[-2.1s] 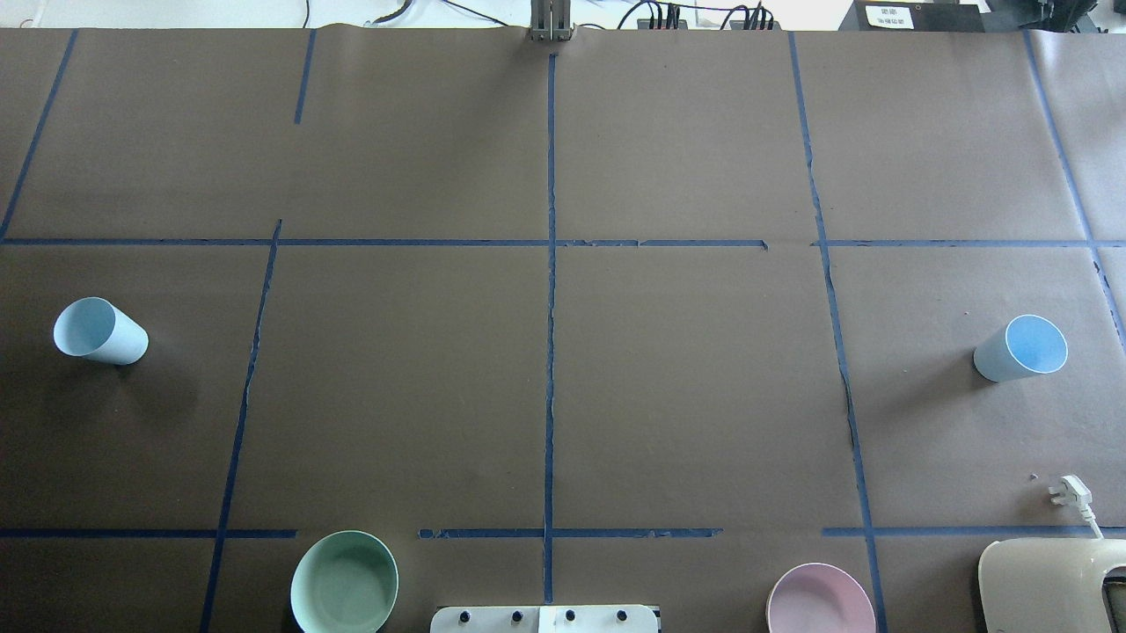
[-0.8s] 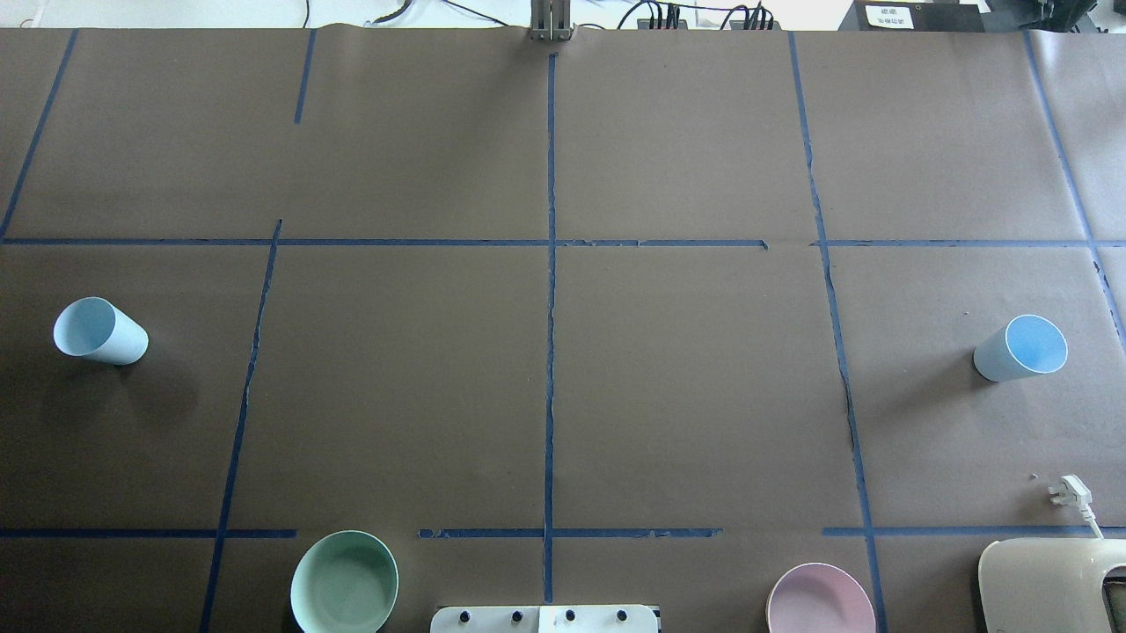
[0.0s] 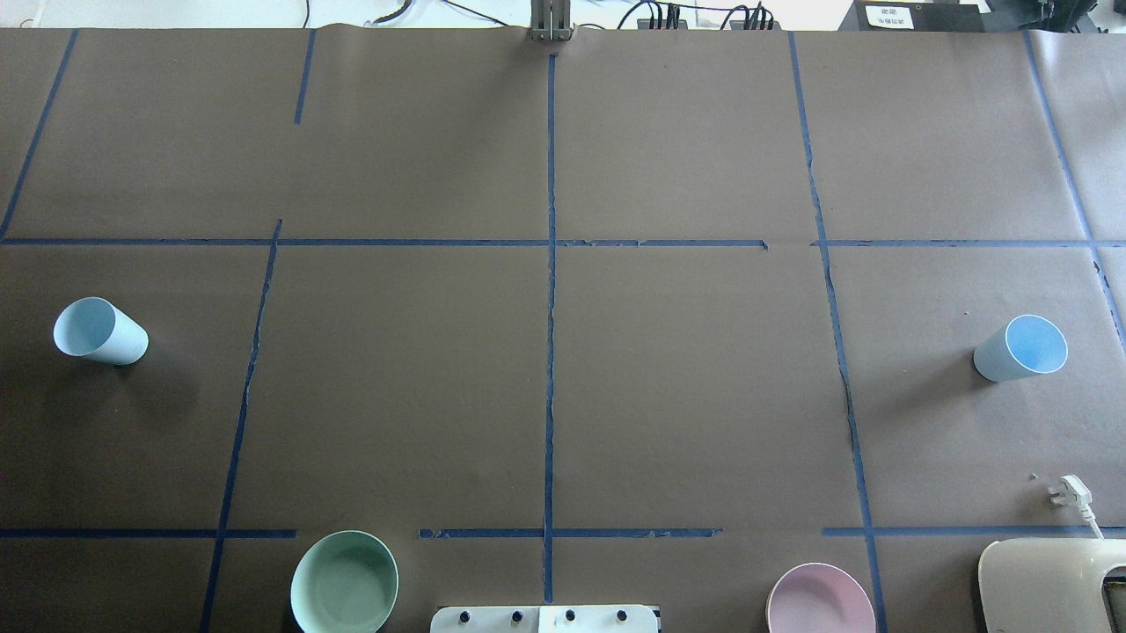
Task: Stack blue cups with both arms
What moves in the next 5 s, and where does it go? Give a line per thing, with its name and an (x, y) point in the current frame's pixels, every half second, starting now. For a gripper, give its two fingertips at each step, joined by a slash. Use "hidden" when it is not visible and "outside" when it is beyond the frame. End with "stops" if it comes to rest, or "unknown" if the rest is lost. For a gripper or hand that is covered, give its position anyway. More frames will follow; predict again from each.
pale blue cup: (100, 331) (100, 331) (100, 331) (100, 331) (100, 331) (103, 330) (135, 319) (265, 273) (419, 284) (552, 308) (552, 315)
robot's left gripper: outside outside outside/(36, 311) (0, 320)/(70, 318) (17, 332)/(85, 333) (50, 329)/(85, 330) (97, 317)/(100, 317) (242, 270)/(245, 270) (437, 284)/(440, 284) (524, 311)/(526, 311) (512, 318)/(540, 317)

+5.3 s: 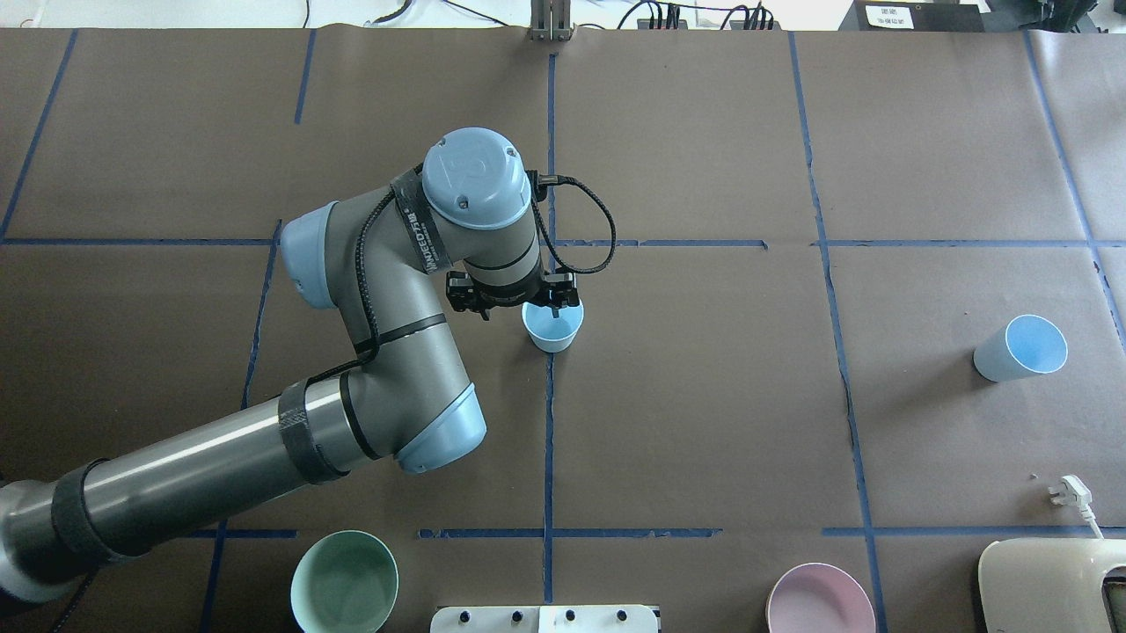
blue cup: (1020, 348) (1020, 348) (1020, 348) (1020, 348) (1020, 348) (1020, 348) (1020, 348) (1020, 348) (1020, 348) (1013, 340) (903, 268)
robot's left gripper: (485, 311)/(546, 310) (311, 302)/(388, 312) (4, 242)/(74, 271) outside outside stops
robot's right gripper: outside outside outside outside outside outside (1052, 321)/(1114, 316) (1028, 346)/(1087, 340) (1017, 354)/(1052, 350) (1008, 337)/(1010, 336) (864, 255)/(867, 255)

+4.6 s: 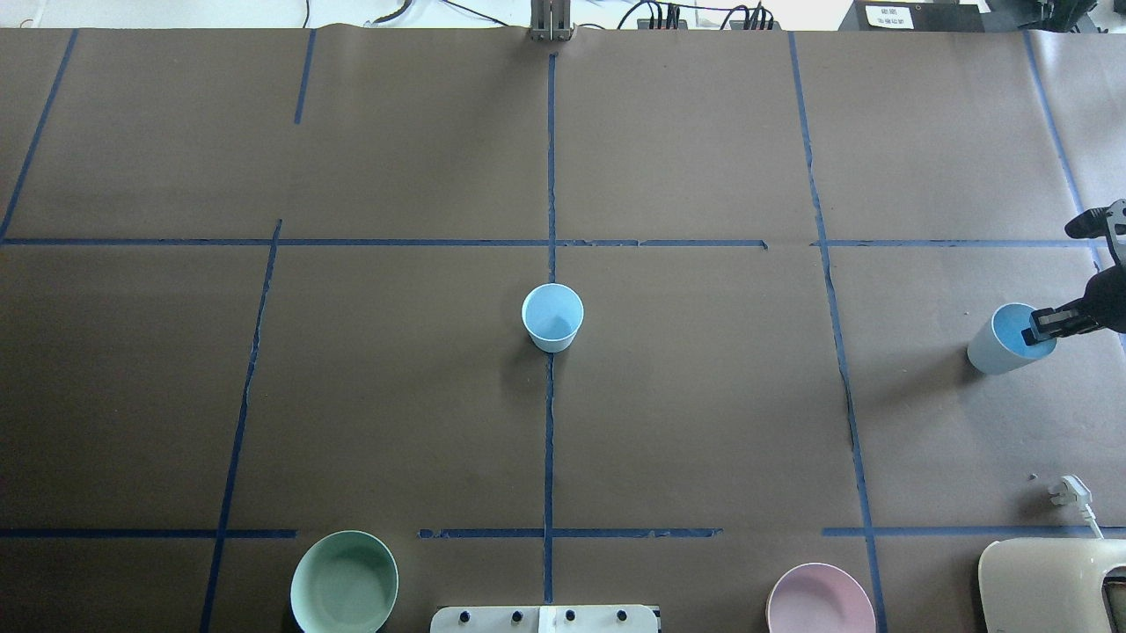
blue cup: (1012, 338) (883, 255) (671, 244) (556, 260) (547, 291) (550, 302) (552, 311) stops
robot's right gripper: (994, 327)/(996, 327) (830, 248)/(833, 248) (619, 250)/(621, 251) (567, 286)/(570, 287) (574, 296)/(576, 297) (576, 306)/(579, 307) (564, 311)/(592, 324) (580, 297)/(648, 320) (791, 235)/(863, 239) (1084, 268)/outside outside

